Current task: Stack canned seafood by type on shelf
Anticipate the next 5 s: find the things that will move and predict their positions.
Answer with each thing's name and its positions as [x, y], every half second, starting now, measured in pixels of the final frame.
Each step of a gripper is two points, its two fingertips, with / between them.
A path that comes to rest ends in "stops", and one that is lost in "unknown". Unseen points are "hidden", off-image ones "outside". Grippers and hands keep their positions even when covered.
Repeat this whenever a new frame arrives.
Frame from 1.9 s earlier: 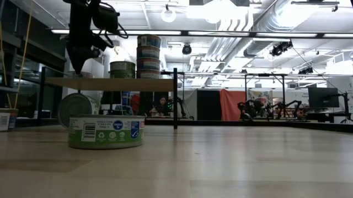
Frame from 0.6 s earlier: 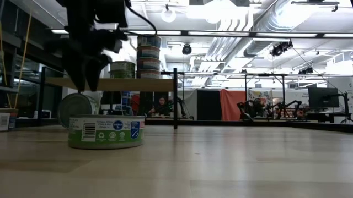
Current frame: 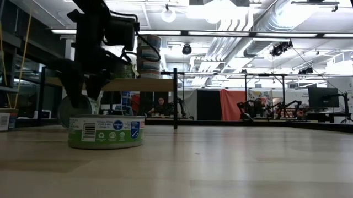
green and white tuna can: [83, 111] [96, 85] [96, 43] [86, 35] [80, 52] [82, 65] [84, 68] stops
robot's left gripper: [91, 101]/[75, 102] [95, 87]/[90, 86] [101, 7]/[105, 5] [75, 28]/[79, 23] [67, 49]/[70, 43] [67, 62]/[71, 57] [69, 63]/[75, 52] [88, 34]/[93, 21] [109, 34]/[109, 34] [103, 63]/[103, 63] [99, 68]/[99, 68]

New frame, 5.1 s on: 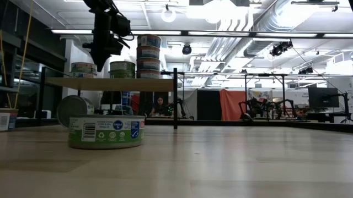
green and white tuna can: [76, 112] [76, 112] [76, 112] [76, 112] [76, 112] [73, 112] [69, 112] [69, 97] [73, 62] [78, 26] [78, 39]
robot's left gripper: [98, 68]/[98, 68] [104, 56]/[104, 56] [91, 38]/[91, 38] [84, 76]/[76, 75] [95, 91]/[77, 97] [89, 100]/[69, 103] [79, 106]/[62, 106] [61, 87]/[52, 83] outside [78, 9]/[83, 2] [79, 46]/[80, 40]

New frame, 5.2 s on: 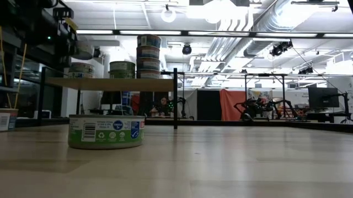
green and white tuna can: [81, 50] [81, 57] [81, 57] [86, 56] [82, 54] [82, 54] [81, 54] [84, 57] [86, 59] stops
robot's left gripper: [77, 48]/[78, 41] [77, 56]/[78, 50] [78, 58]/[78, 43] [84, 59]/[84, 44] [76, 55]/[80, 43] [75, 56]/[81, 46] [66, 50]/[74, 41] [69, 57]/[78, 49] [68, 51]/[79, 44] [71, 53]/[82, 46] [88, 25]/[98, 13]

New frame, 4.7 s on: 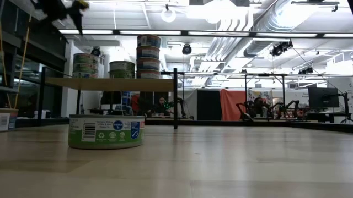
green and white tuna can: [106, 132] [106, 132] [106, 132] [106, 132] [108, 132] [109, 132] [103, 122] [93, 107] [90, 101] [93, 107] [106, 108]
robot's left gripper: [69, 39]/[81, 33] [102, 23]/[110, 7] [81, 64]/[49, 57] [114, 67]/[89, 60] [67, 105]/[66, 105] [80, 118]/[80, 118] [80, 126]/[80, 126] [78, 137]/[78, 137] [83, 135]/[83, 135] [94, 126]/[94, 126] [92, 124]/[92, 124]
robot's right gripper: outside outside outside/[216, 10] [265, 55]/[262, 61] [230, 95]/[230, 95] [162, 140]/[162, 140] [146, 137]/[146, 137] [123, 92]/[123, 92] [114, 82]/[114, 82] [112, 75]/[112, 75] [113, 69]/[113, 69]

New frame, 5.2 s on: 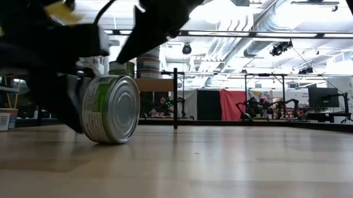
green and white tuna can: [110, 109] [108, 109] [103, 109] [103, 109] [104, 109] [105, 109] [104, 109] [106, 109] [106, 109] [99, 99] [128, 20]
robot's left gripper: [84, 124]/[84, 124] [36, 60]/[36, 60] [45, 19]/[45, 19] [84, 18]/[84, 18] outside outside [114, 58]/[143, 46] [105, 67]/[138, 57] [94, 94]/[127, 90] [92, 94]/[109, 92] outside
robot's right gripper: [118, 60]/[118, 60] [130, 14]/[129, 16] [114, 23]/[103, 32] [195, 44]/[187, 51] [297, 56]/[299, 65] [306, 50]/[303, 56] [305, 50]/[302, 55] [304, 50]/[301, 54] [302, 49]/[299, 53] [302, 49]/[299, 53] [297, 48]/[296, 53]

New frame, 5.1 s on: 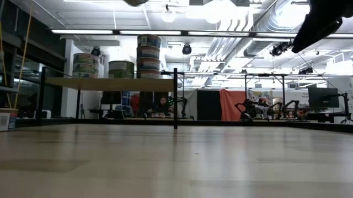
green and white tuna can: [135, 1] [114, 7] [93, 14] [83, 20] [81, 26] [80, 32] [80, 39] [81, 42] [82, 46] [83, 46] [84, 46]
robot's left gripper: outside outside [76, 5]/[78, 7] [83, 11]/[82, 16] [78, 26]/[78, 32] [79, 24]/[79, 30] [80, 30]/[79, 36] [77, 35]/[77, 40] [79, 40]/[78, 45] [83, 41]/[83, 48] [85, 42]/[84, 49]
robot's right gripper: [293, 47]/[293, 52] [265, 37]/[273, 48] [259, 60]/[268, 68] [253, 70]/[261, 76] [251, 78]/[259, 83] [231, 69]/[242, 73] stops

